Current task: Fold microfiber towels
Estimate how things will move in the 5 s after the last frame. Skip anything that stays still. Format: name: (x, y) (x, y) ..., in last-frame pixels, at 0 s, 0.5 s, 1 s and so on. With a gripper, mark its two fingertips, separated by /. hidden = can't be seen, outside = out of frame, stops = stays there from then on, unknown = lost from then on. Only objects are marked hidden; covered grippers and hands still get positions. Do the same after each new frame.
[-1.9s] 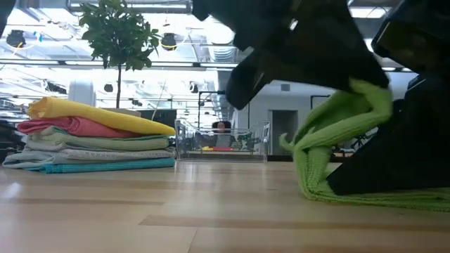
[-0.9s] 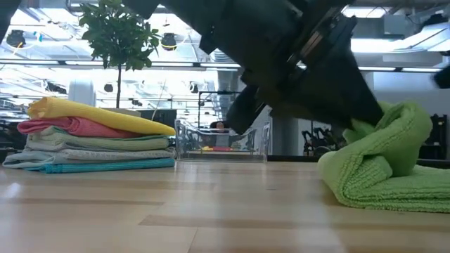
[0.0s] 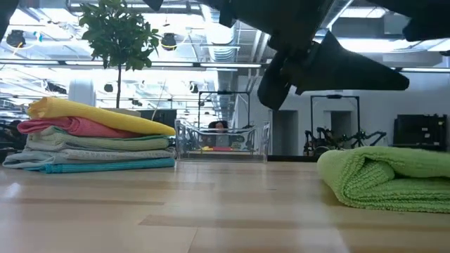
lime green microfiber towel: (397, 178) (397, 178) (397, 178) (397, 178) (398, 179) (395, 167) (394, 167) (394, 167) (393, 167) stops
robot's left gripper: (411, 81)/outside (371, 119)/(416, 96) (322, 86)/(346, 65) (309, 96)/(331, 79) (308, 97)/(331, 80) (306, 98)/(329, 83) (292, 109)/(312, 97) (327, 91)/(346, 81) (341, 115)/(352, 113) (338, 151)/(349, 155) (340, 161)/(345, 163)
robot's right gripper: (411, 29)/(404, 36) outside outside outside outside outside (440, 124)/(439, 123) outside outside stops

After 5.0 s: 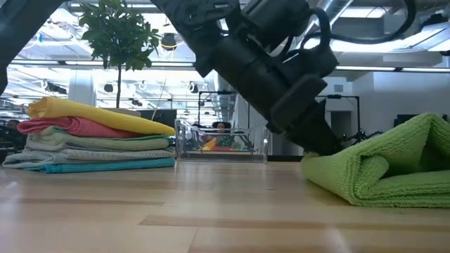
lime green microfiber towel: (390, 166) (386, 166) (376, 167) (363, 167) (356, 167) (355, 168) (354, 169) (351, 168) (335, 167) (327, 164) (326, 164)
robot's left gripper: (340, 161)/(345, 163) (334, 161)/(334, 161) (319, 118)/(319, 118) (281, 157)/(281, 157) (286, 137)/(288, 139) (316, 66)/(324, 55) (332, 83)/(344, 74) (328, 96)/(341, 90) (324, 99)/(337, 93) (310, 108)/(321, 105) (301, 114)/(312, 118)
robot's right gripper: outside outside outside outside outside/(443, 96) (419, 111)/(429, 116) (390, 149)/(396, 161) (380, 171)/(383, 177) (330, 139)/(330, 139) (308, 159)/(309, 160) (296, 152)/(298, 154)

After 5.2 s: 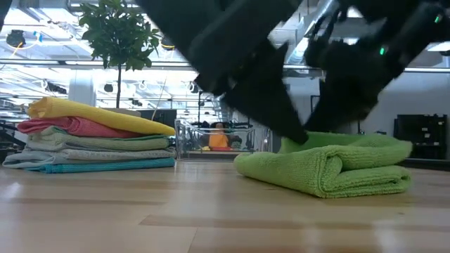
lime green microfiber towel: (326, 164) (327, 168) (328, 171) (330, 173) (329, 172) (329, 174) (328, 175) (330, 176) (330, 176) (327, 175) (312, 172)
robot's left gripper: (292, 134)/(302, 140) (297, 133)/(309, 138) (291, 179)/(302, 191) (307, 144)/(319, 152) (270, 158)/(279, 169) (267, 163)/(277, 174) (276, 110)/(287, 116) (258, 95)/(269, 96) (288, 61)/(302, 51) (264, 154)/(271, 155) (258, 160)/(265, 164)
robot's right gripper: (302, 144)/(304, 146) (300, 126)/(302, 130) (309, 139)/(312, 141) (336, 138)/(336, 143) (344, 115)/(343, 122) (327, 185)/(325, 185) (317, 109)/(315, 112) (337, 83)/(334, 92) (381, 23)/(372, 49) (360, 110)/(359, 120) (385, 85)/(379, 101)

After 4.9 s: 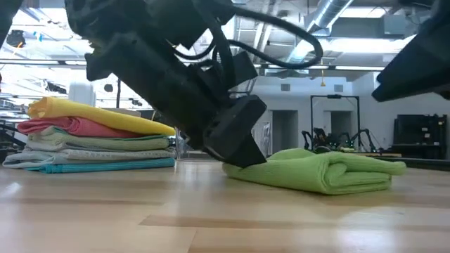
lime green microfiber towel: (312, 171) (311, 172) (311, 172) (310, 172) (310, 172) (305, 171) (297, 168) (256, 121) (173, 46) (97, 63) (87, 93)
robot's left gripper: (255, 171)/(263, 175) (257, 96)/(275, 83) (210, 150)/(248, 129) (229, 179)/(273, 146) (238, 181)/(279, 145) (247, 184)/(277, 159) (257, 177)/(259, 176) (225, 127)/(225, 127) (162, 52)/(162, 52) (105, 65)/(105, 65) (99, 87)/(99, 87)
robot's right gripper: (376, 85)/(372, 100) (427, 114)/(418, 133) (361, 129)/(367, 140) (331, 125)/(340, 137) (312, 171)/(323, 176) (297, 171)/(310, 178) (298, 182)/(302, 184) (265, 128)/(266, 129) (189, 31)/(190, 33) (106, 35)/(107, 37) (90, 75)/(93, 78)

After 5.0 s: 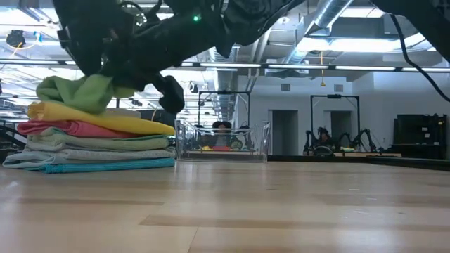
lime green microfiber towel: (87, 93) (105, 105) (114, 106) (111, 109) (105, 113) (106, 109) stops
robot's left gripper: (99, 87)/(99, 87) (104, 84)/(105, 86) (103, 62)/(110, 59) (88, 100)/(92, 98) (56, 121)/(57, 121) (89, 63)/(89, 63) (67, 98)/(68, 98) (49, 66)/(57, 61) (61, 61)/(80, 54) (51, 56)/(76, 42) (64, 96)/(84, 96)
robot's right gripper: (90, 75)/(93, 78) (88, 95)/(111, 110) (150, 73)/(170, 78) (131, 86)/(152, 95) (139, 128)/(158, 134) (132, 66)/(150, 76) (115, 101)/(132, 112) (116, 116)/(134, 125) (163, 85)/(179, 93) (149, 93)/(170, 107) (195, 76)/(213, 86)

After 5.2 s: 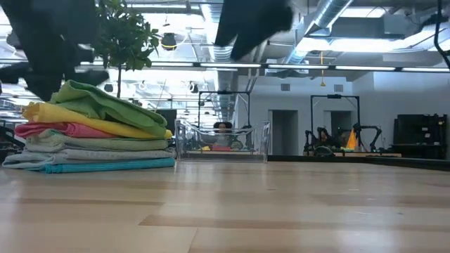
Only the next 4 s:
lime green microfiber towel: (108, 109) (123, 101) (165, 91) (205, 95) (206, 94) (206, 94) (204, 95) (206, 95) (202, 85)
stack of folded multicolored towels: (92, 141) (112, 141) (166, 142) (207, 144) stops
robot's left gripper: (67, 112)/(80, 114) (102, 164)/(102, 164) (196, 162)/(196, 162) (195, 120)/(199, 116) (132, 53)/(148, 16) (107, 100)/(133, 61) (112, 123)/(141, 78) (101, 181)/(140, 142) (140, 180)/(174, 141)
robot's right gripper: (216, 50)/(231, 63) (312, 5)/(315, 28) (333, 5)/(343, 27) outside/(335, 17) outside/(353, 14) (322, 91)/(342, 122) (280, 125)/(307, 161) (267, 138)/(295, 175) (248, 141)/(275, 176)

